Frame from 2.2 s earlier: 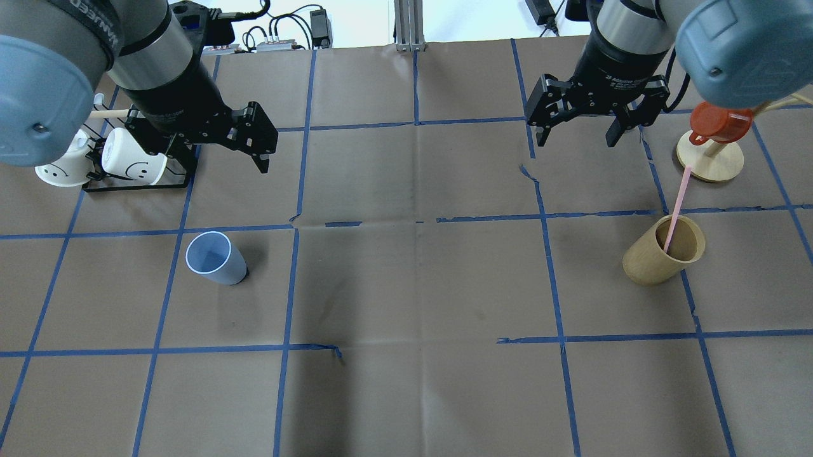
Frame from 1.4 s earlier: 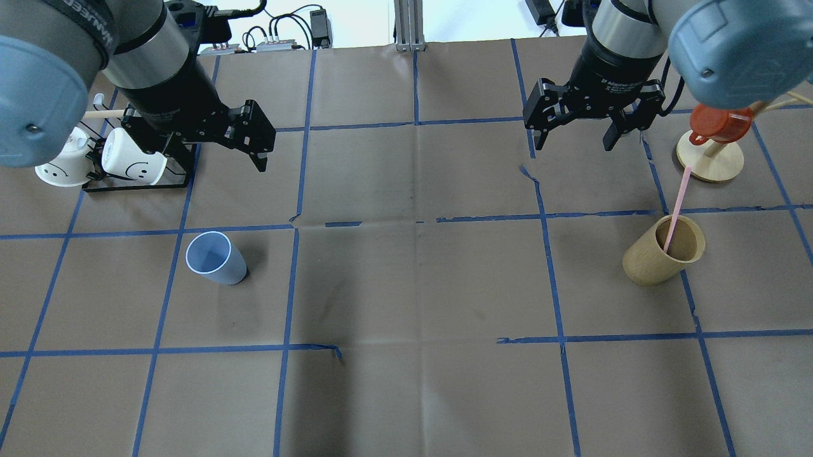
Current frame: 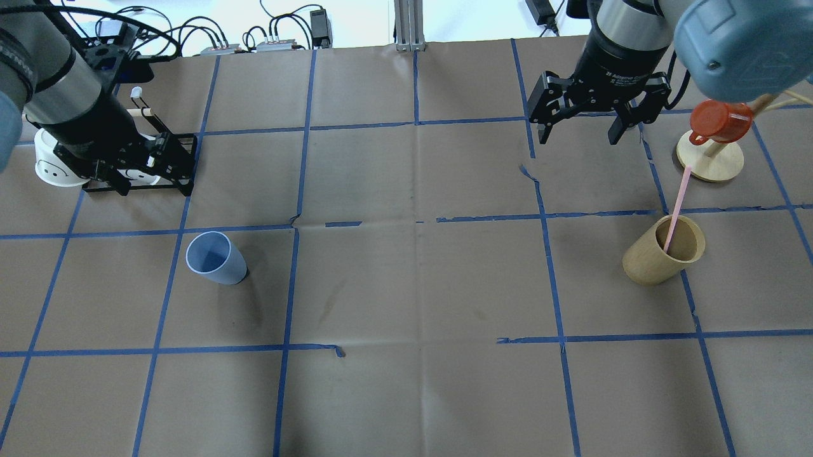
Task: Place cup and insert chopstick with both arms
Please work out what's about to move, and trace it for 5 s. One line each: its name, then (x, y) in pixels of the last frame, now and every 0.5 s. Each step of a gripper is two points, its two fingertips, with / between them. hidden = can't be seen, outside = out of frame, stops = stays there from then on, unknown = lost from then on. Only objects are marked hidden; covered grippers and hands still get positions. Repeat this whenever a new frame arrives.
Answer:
light blue cup: (216, 258) (216, 258) (216, 258) (217, 258) (218, 258) (218, 257) (211, 246) (204, 233) (250, 220) (341, 195) (401, 186)
robot's left gripper: (130, 203)/(187, 204) (144, 234)/(195, 235) (161, 246)/(209, 248) (172, 256)/(218, 257) (183, 260)/(215, 260) (198, 258)/(200, 258) (190, 247)/(192, 247) (181, 236)/(184, 236) (239, 223)/(241, 223) (326, 201)/(328, 200) (387, 184)/(389, 184)
robot's right gripper: (544, 141)/(608, 142) (548, 150)/(611, 150) (610, 149)/(673, 152) (657, 168)/(718, 166) (658, 177)/(715, 175) (656, 179)/(712, 176) (655, 183)/(708, 180) (663, 187)/(697, 185) (671, 187)/(687, 187) (670, 188)/(685, 187) (681, 190)/(688, 189)

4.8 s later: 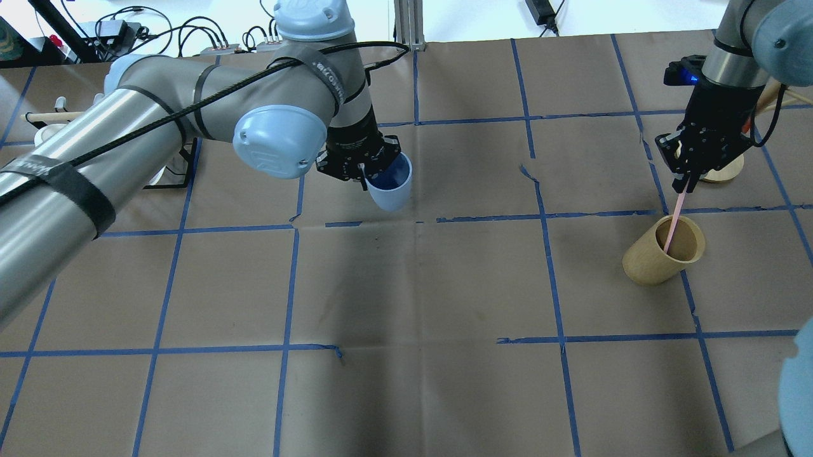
light blue cup: (389, 182) (415, 191) (420, 200) stops
pink chopstick: (676, 217) (680, 216) (691, 201) (699, 144) (655, 106) (597, 107) (539, 110) (484, 114) (460, 125) (441, 137) (436, 150)
robot's left gripper: (363, 187)/(366, 186) (396, 191)/(398, 190) (399, 202)/(401, 202) (393, 204)/(406, 202) (374, 191)/(421, 182) (348, 177)/(402, 168) (296, 173)/(358, 165) (247, 173)/(312, 168) (194, 160)/(260, 159) (182, 166)/(250, 162) (179, 168)/(247, 163)
robot's right gripper: (675, 189)/(686, 189) (685, 186)/(690, 186) (703, 157)/(709, 157) (728, 89)/(735, 89) (687, 50)/(693, 51) (618, 37)/(624, 38) (537, 45)/(543, 46) (496, 73)/(502, 73) (461, 94)/(468, 95) (445, 109)/(451, 110) (443, 123)/(448, 124)

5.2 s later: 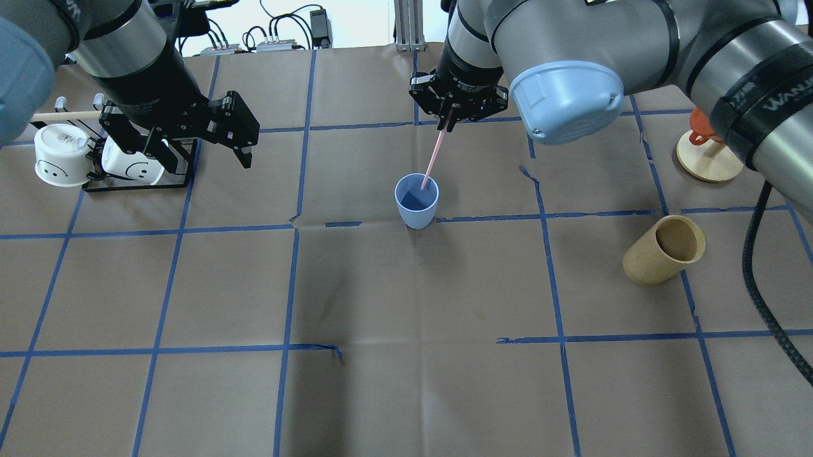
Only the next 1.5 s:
pink chopstick: (434, 155) (433, 177) (439, 179) (440, 179)
robot's right gripper: (442, 125)/(448, 126) (429, 119)/(459, 126) (440, 112)/(490, 114) (506, 114)/(569, 106)

